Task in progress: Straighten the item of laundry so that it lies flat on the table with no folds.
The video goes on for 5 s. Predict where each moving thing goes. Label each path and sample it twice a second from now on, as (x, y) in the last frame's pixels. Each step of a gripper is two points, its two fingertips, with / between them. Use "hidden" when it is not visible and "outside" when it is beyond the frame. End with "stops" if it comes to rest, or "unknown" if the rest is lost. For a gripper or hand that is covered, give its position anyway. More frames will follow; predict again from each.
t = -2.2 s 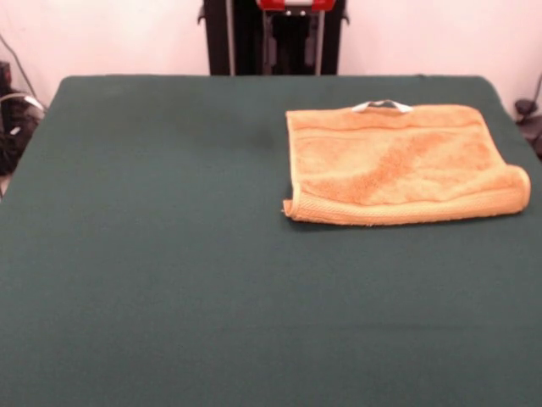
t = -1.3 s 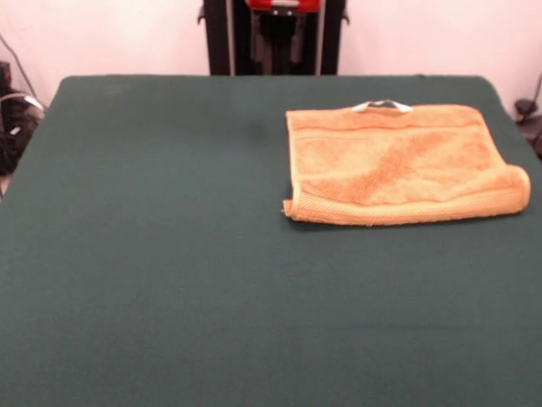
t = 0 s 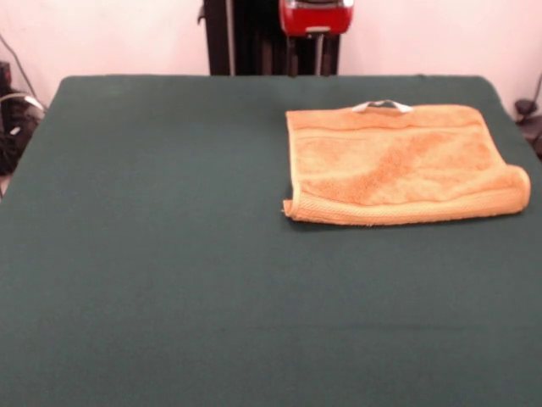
gripper: (328, 75)/(303, 76) (346, 78)/(320, 79) (353, 86)/(328, 87) (360, 89)/(335, 90) (361, 90)/(336, 91) (362, 91)/(336, 91) (365, 93)/(339, 94) (377, 97)/(350, 98) (386, 104)/(359, 105) (406, 116)/(379, 118) (403, 122)/(377, 125)

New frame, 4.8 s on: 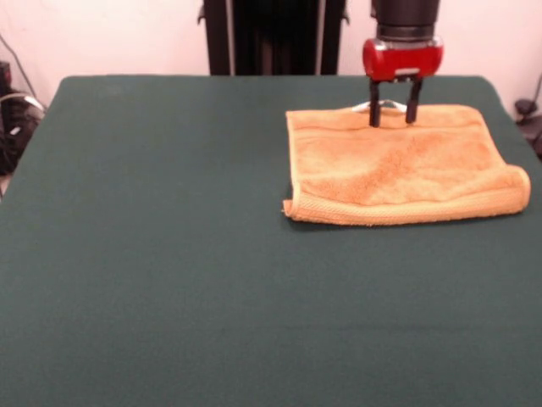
gripper: (409, 121)/(382, 123) (395, 122)/(369, 125) (384, 122)/(358, 125) (389, 121)/(364, 124) (379, 120)/(355, 123) (378, 122)/(355, 124) stops

